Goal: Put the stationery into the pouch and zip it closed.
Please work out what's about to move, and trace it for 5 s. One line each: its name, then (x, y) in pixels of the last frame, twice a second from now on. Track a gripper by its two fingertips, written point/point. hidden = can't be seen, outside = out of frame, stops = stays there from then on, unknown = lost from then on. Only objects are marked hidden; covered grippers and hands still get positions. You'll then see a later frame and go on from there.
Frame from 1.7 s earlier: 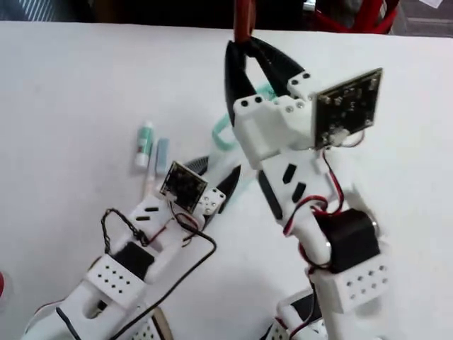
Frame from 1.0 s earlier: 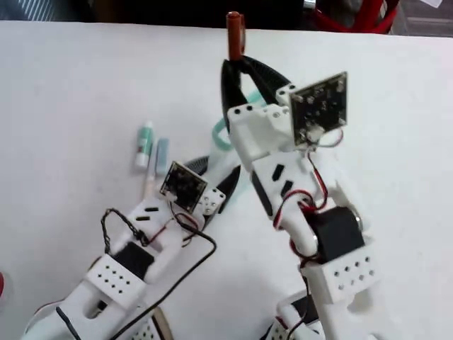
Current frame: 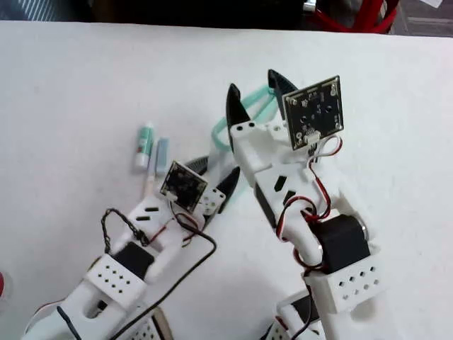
light blue eraser: (162, 157) (162, 157) (162, 157) (162, 157) (162, 157) (162, 157) (162, 157) (162, 157) (160, 157) (158, 154) (156, 149)
left gripper: (210, 156)/(240, 166) (210, 156)/(240, 166) (210, 156)/(240, 166) (210, 157)/(240, 166) (210, 157)/(240, 166) (209, 160)/(240, 175) (135, 155)/(169, 168) (121, 149)/(151, 158) (137, 149)/(163, 153) (146, 147)/(167, 149) (147, 143)/(164, 145)
right gripper: (233, 84)/(270, 69) (245, 81)/(280, 73) (258, 79)/(290, 77) (267, 82)/(298, 84) (273, 93)/(304, 96) (274, 95)/(308, 96) (268, 95)/(303, 95) stops

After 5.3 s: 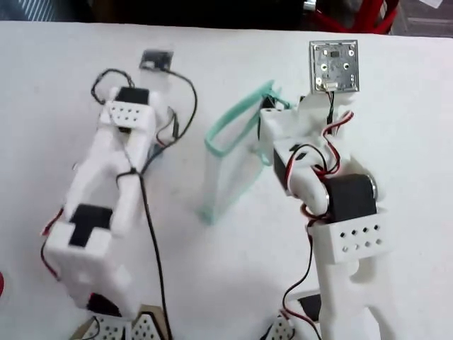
light blue eraser: (155, 147) (146, 105) (214, 112) (236, 99) (234, 104) hidden hidden hidden hidden hidden hidden
green and white glue stick: hidden hidden (144, 145) hidden hidden hidden (147, 144) (148, 141) (150, 138) hidden hidden
left gripper: (147, 140)/(162, 143) (137, 105)/(157, 106) (205, 106)/(227, 114) (227, 91)/(249, 97) (226, 97)/(246, 104) (189, 93)/(222, 100) (128, 121)/(161, 122) (126, 144)/(153, 144) (136, 151)/(158, 152) (144, 154)/(156, 155) (143, 145)/(153, 146)

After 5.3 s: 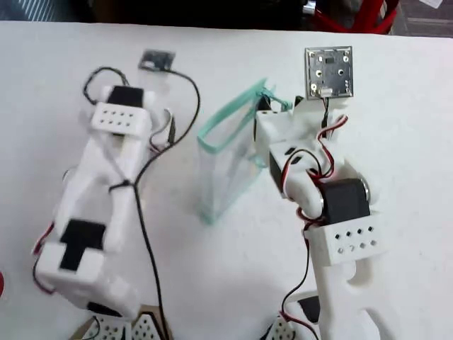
clear pouch with teal zipper: (232, 152) (232, 152) (232, 152) (232, 152) (232, 152) (232, 152) (235, 152) (240, 152) (248, 154) stops
white and pink pen: (143, 169) (159, 129) (197, 92) (243, 68) (242, 91) (237, 131) (237, 141) (239, 142) hidden hidden hidden
left gripper: (141, 137)/(151, 139) (152, 103)/(168, 106) (189, 82)/(209, 88) (237, 56)/(255, 63) (229, 72)/(246, 79) (180, 73)/(207, 82) (143, 99)/(174, 103) (119, 127)/(151, 127) (132, 137)/(167, 140) stops
right gripper: (263, 96)/(299, 96) (263, 96)/(299, 96) (263, 96)/(299, 96) (263, 96)/(299, 96) (263, 96)/(299, 96) (263, 96)/(299, 96) (266, 95)/(296, 95) (271, 96)/(294, 95) (277, 101)/(301, 98) (275, 104)/(299, 101) (273, 108)/(296, 105)

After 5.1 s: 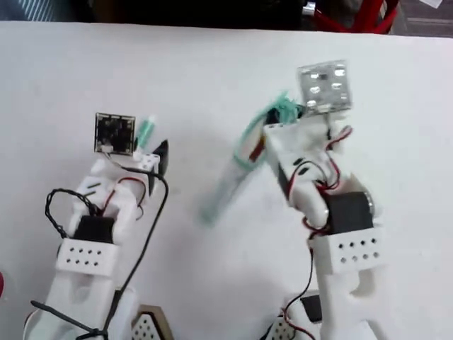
clear pouch with teal zipper: (246, 157) (247, 158) (249, 159) (255, 159) (258, 158) (258, 158) (258, 158) (258, 158) (252, 158) (254, 160) (263, 161)
red-brown pen: (252, 157) (252, 158) (251, 160) (260, 155) (265, 152) (265, 152) (265, 152) (265, 152) (257, 155) (258, 157) (274, 150)
green and white glue stick: (144, 136) (144, 136) (144, 136) (144, 136) (144, 136) (144, 136) (144, 135) (147, 118) (179, 85) (233, 90) (249, 98)
left gripper: (132, 137)/(167, 140) (132, 137)/(167, 139) (132, 137)/(168, 139) (120, 135)/(155, 136) (114, 125)/(147, 127) (122, 117)/(151, 118) (133, 119)/(155, 122) (141, 104)/(160, 109) (169, 72)/(194, 78) (223, 77)/(252, 86) (239, 85)/(267, 91)
right gripper: (273, 108)/(296, 106) (270, 106)/(288, 103) (268, 103)/(280, 101) (277, 97)/(286, 95) (282, 95)/(291, 94) (282, 95)/(291, 95) (282, 96)/(291, 95) (282, 96)/(291, 95) (269, 97)/(277, 96) (274, 103)/(282, 102) (295, 105)/(303, 105)

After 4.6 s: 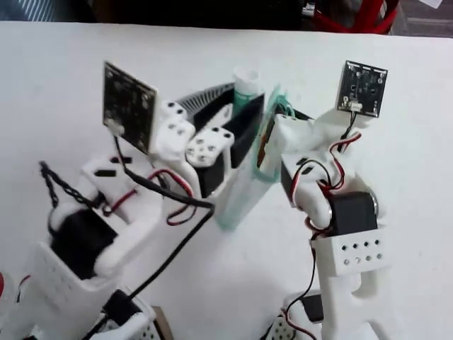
clear pouch with teal zipper: (256, 161) (265, 161) (261, 161) (257, 162) (256, 166) (256, 169) (256, 170) (252, 158) (250, 136) (263, 122) (272, 124)
red-brown pen: (260, 157) (277, 149) hidden (260, 152) (259, 158) hidden hidden hidden hidden hidden hidden
green and white glue stick: (244, 96) (250, 98) (262, 119) (245, 121) (240, 109) (243, 116) (249, 129) (217, 122) (182, 109) (217, 88) (267, 82)
left gripper: (235, 84)/(264, 93) (240, 86)/(268, 90) (250, 105)/(282, 114) (233, 107)/(264, 116) (228, 94)/(257, 100) (232, 101)/(261, 108) (237, 114)/(267, 123) (206, 109)/(234, 115) (170, 98)/(199, 99) (205, 76)/(235, 78) (255, 69)/(285, 74)
right gripper: (279, 105)/(287, 104) (299, 105)/(307, 105) (291, 104)/(299, 104) (277, 109)/(285, 109) (276, 121)/(285, 120) (276, 126)/(286, 124) (277, 128)/(286, 126) (272, 115)/(280, 113) (268, 105)/(276, 105) (283, 120)/(290, 122) (295, 123)/(303, 125)

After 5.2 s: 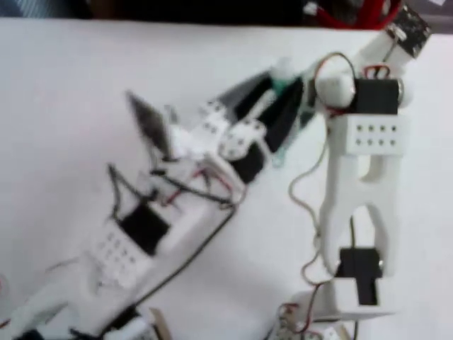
clear pouch with teal zipper: (274, 124) (272, 123) (271, 123) (274, 118) (278, 112) (283, 113) (286, 115) (287, 114) (289, 113) (296, 115) (298, 116)
green and white glue stick: (282, 84) (284, 79) (285, 69) (276, 69) (268, 79) (268, 90) hidden hidden hidden hidden hidden
left gripper: (272, 69)/(302, 76) (275, 65)/(302, 72) (276, 56)/(301, 61) (268, 57)/(291, 63) (261, 68)/(287, 75) (242, 72)/(278, 80) (222, 76)/(264, 86) (244, 113)/(280, 127) (262, 125)/(291, 139) (273, 118)/(295, 129) (275, 115)/(294, 125)
right gripper: (298, 121)/(305, 123) (296, 121)/(303, 124) (296, 122)/(304, 125) (298, 116)/(305, 119) (302, 106)/(309, 109) (305, 106)/(312, 109) (306, 111)/(313, 113) (305, 113)/(312, 115) (305, 113)/(313, 115) (310, 114)/(317, 117) (310, 115)/(317, 118)

